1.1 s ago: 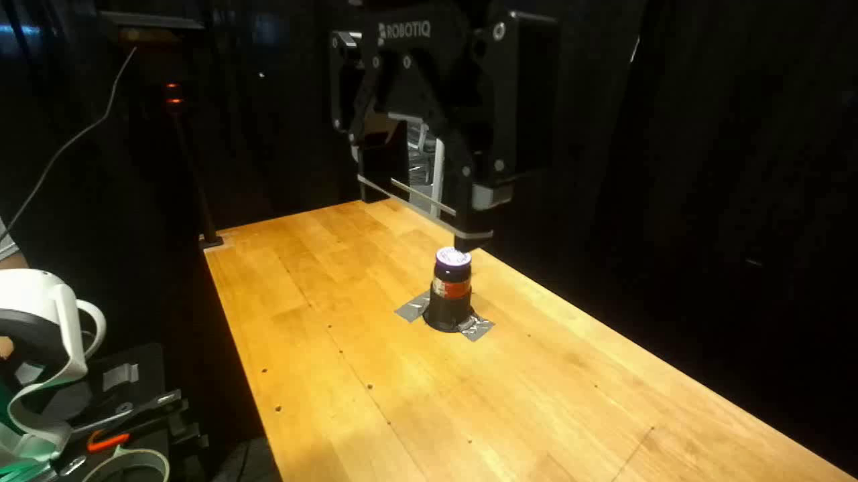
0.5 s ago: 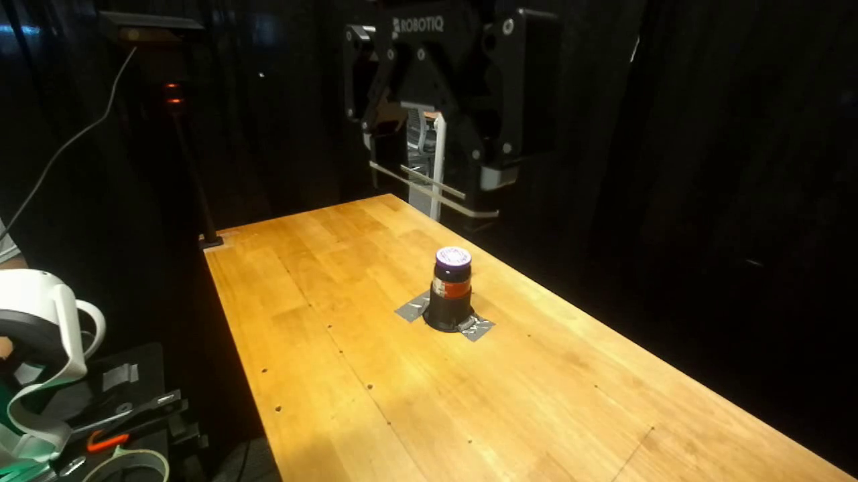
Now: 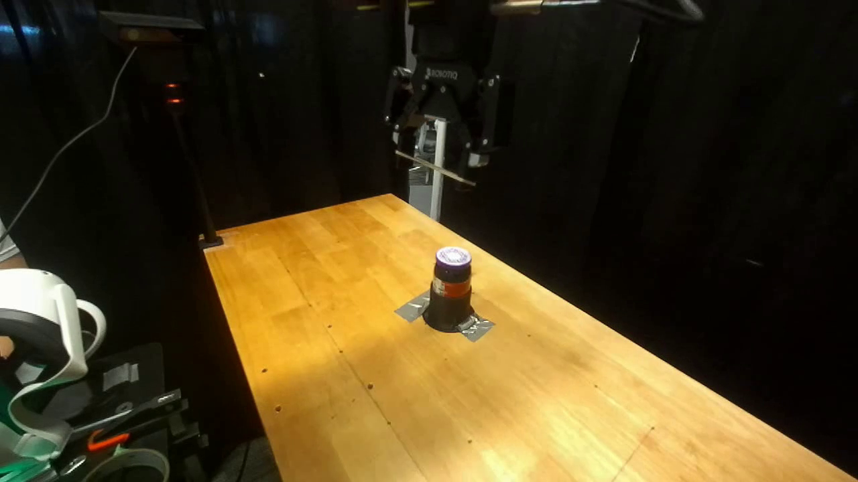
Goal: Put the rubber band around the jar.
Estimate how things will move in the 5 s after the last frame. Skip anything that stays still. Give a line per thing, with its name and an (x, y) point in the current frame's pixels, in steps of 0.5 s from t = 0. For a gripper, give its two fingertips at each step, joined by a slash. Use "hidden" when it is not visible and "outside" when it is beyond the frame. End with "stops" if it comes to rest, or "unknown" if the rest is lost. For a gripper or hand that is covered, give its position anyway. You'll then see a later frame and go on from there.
beige rubber band: (434, 167) (462, 198) (488, 225) (481, 240) (476, 256) (470, 256) (463, 256) (455, 257) (449, 265) (445, 276) (449, 284)
gripper: (463, 191)/(406, 170) (486, 217)/(446, 199) (503, 242)/(468, 221) (496, 258)/(465, 235) (488, 275)/(458, 250) (482, 275)/(452, 250) (471, 276)/(440, 252) (467, 276)/(436, 251) (456, 282)/(425, 256) (453, 296)/(420, 270) (464, 300)/(429, 276)

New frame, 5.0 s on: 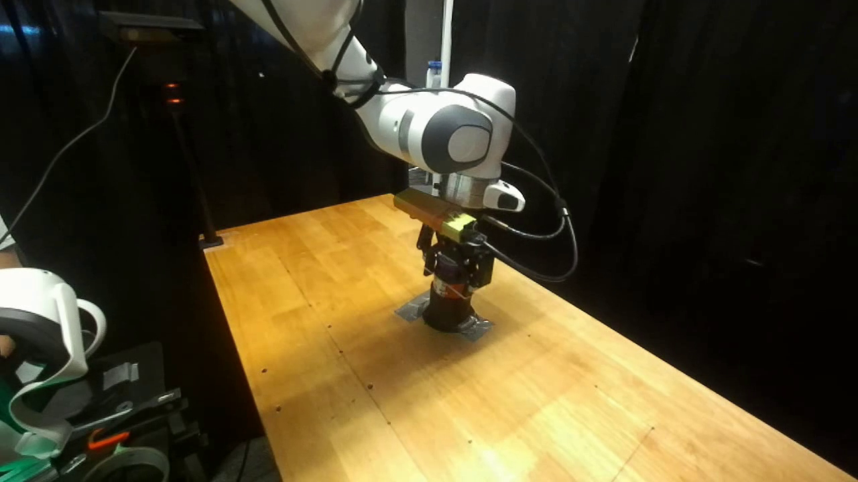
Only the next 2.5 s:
gripper: (464, 300)/(429, 276) (465, 299)/(430, 277) (450, 290)/(430, 280) (453, 287)/(451, 286) (452, 270)/(449, 269) (460, 257)/(456, 256)

